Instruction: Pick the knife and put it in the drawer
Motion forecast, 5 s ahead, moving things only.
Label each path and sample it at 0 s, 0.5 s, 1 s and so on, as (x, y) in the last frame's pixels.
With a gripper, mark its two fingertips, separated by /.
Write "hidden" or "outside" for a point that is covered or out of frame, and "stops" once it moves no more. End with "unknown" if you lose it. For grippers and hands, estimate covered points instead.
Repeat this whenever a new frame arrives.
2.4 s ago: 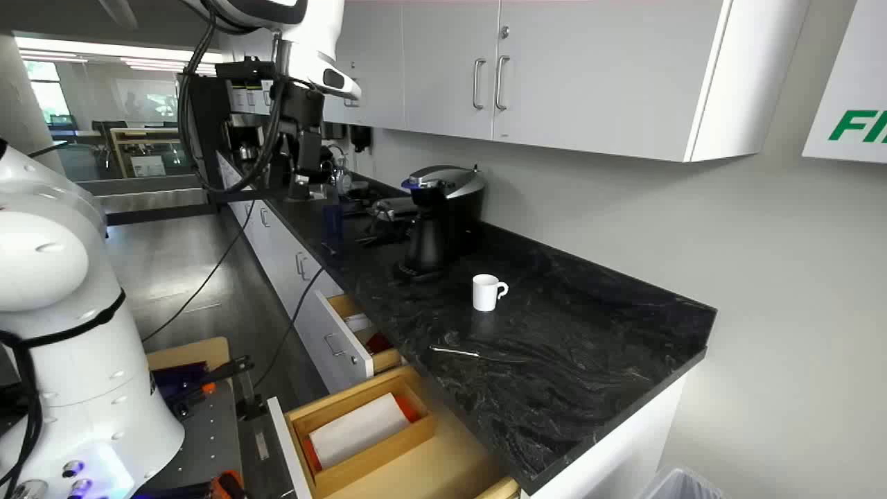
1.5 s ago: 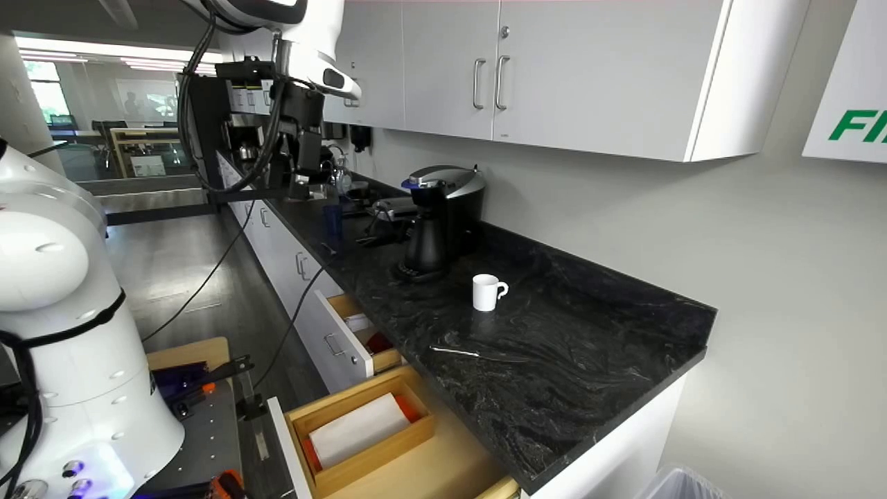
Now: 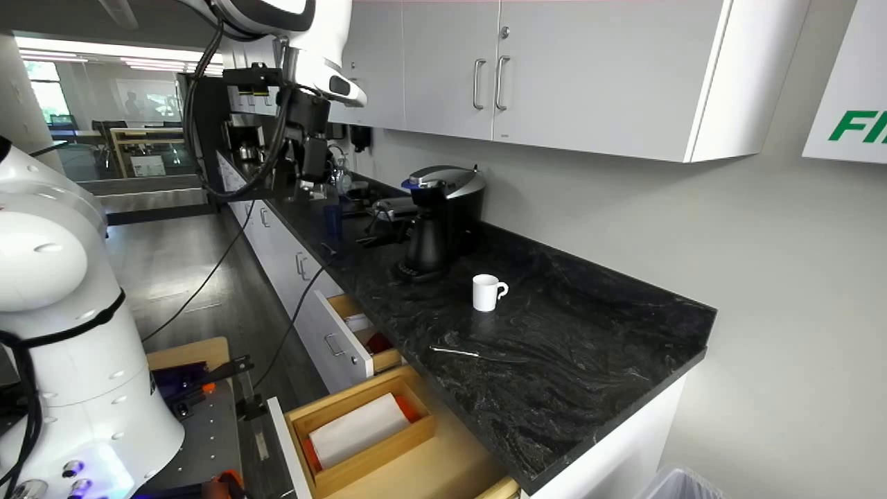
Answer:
gripper: (302, 203)/(281, 193) (354, 224)/(332, 210) (407, 220)/(383, 208) (444, 215)/(419, 203) (446, 213)/(421, 202) (448, 256)/(433, 248) (439, 290)/(435, 278) (420, 323)/(421, 306) (424, 328)/(428, 309) (426, 330)/(430, 310) (437, 328)/(440, 310)

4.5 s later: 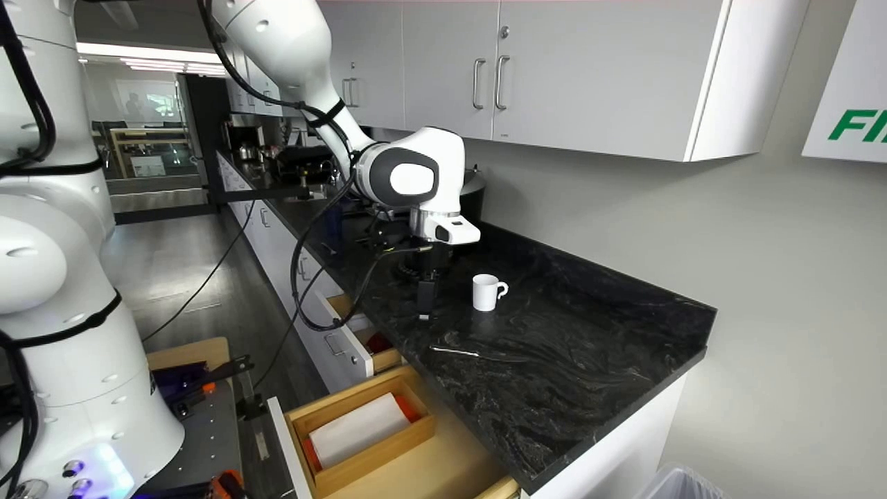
gripper: (426, 330)/(430, 311) (436, 329)/(439, 310) (441, 325)/(448, 303) (449, 325)/(455, 302) (448, 325)/(455, 301) (448, 325)/(454, 302) (447, 325)/(453, 301) (438, 276)/(443, 257) (424, 285)/(433, 266) (448, 323)/(457, 301) (458, 333)/(465, 310)

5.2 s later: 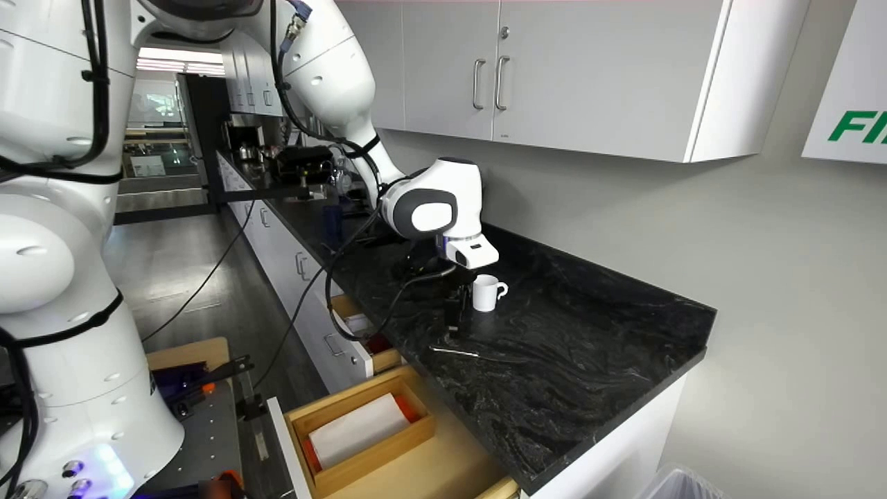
gripper: (457, 337)/(465, 314) (455, 343)/(463, 320) (461, 347)/(466, 324) (478, 348)/(480, 325) (488, 355)/(488, 332) (486, 354)/(487, 332) (480, 354)/(483, 332) (465, 351)/(471, 330) (450, 355)/(459, 333) stops

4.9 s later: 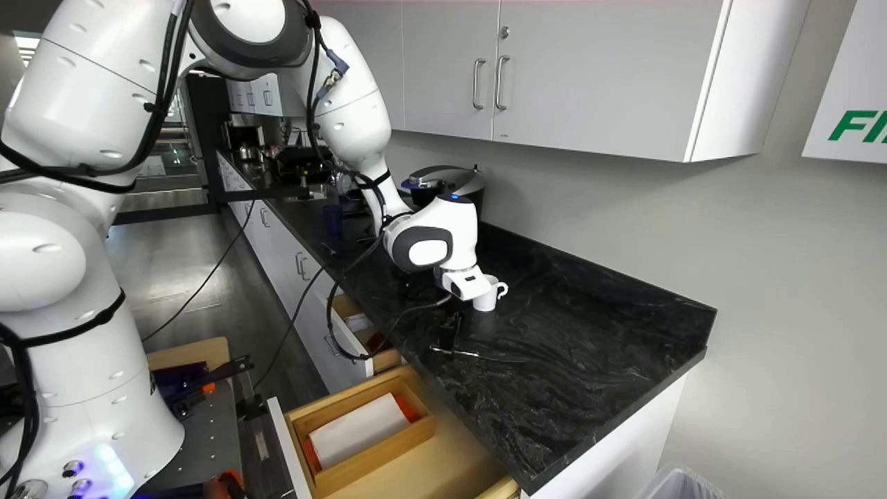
gripper: (451, 359)/(460, 336) (447, 368)/(457, 345) (455, 367)/(463, 346) (462, 360)/(465, 350) (464, 356)/(465, 353) (455, 360)/(456, 356) (446, 363)/(448, 360) (453, 363)/(454, 360) (456, 363)/(457, 359) stops

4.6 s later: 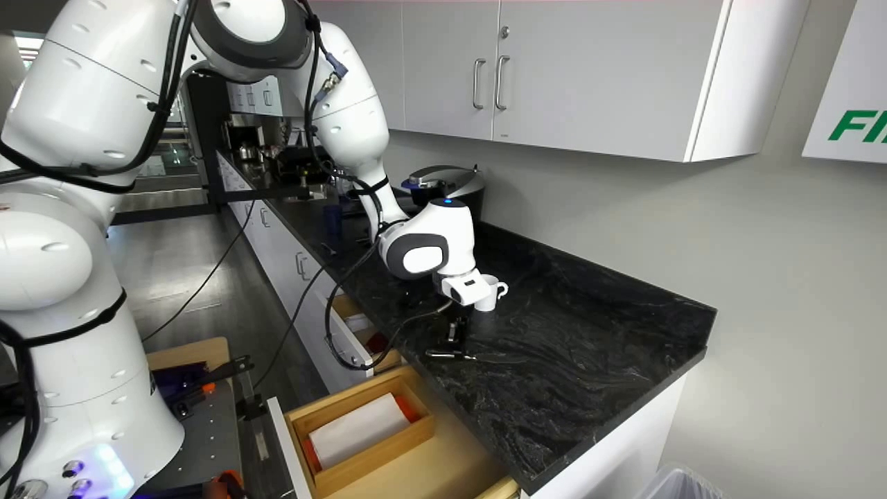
metal knife: (475, 358) (475, 356) (474, 355) (474, 353) (474, 353) (474, 353) (476, 340) (461, 296) (405, 317) (383, 317) (372, 327)
gripper: (461, 359)/(462, 355) (457, 357)/(458, 353) (460, 355)/(461, 352) (460, 356)/(461, 352) (459, 355)/(459, 352) (459, 355)/(459, 352) (462, 345)/(463, 342) (450, 296)/(450, 293) (378, 332)/(379, 328) (371, 321)/(370, 318) (360, 330)/(359, 327)

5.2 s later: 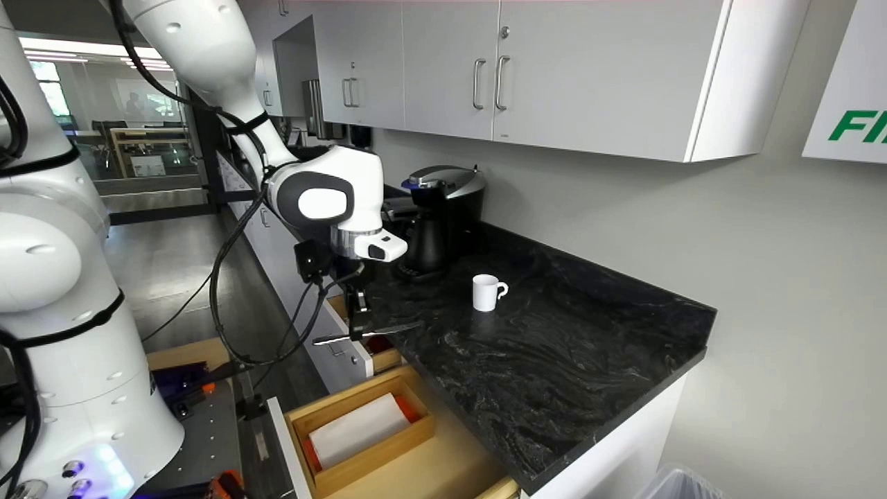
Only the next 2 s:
metal knife: (369, 334) (363, 350) (359, 355) (363, 428) (361, 442)
gripper: (358, 338)/(357, 335) (354, 354)/(353, 351) (351, 360)/(350, 357) (352, 365)/(348, 356) (357, 367)/(346, 348)

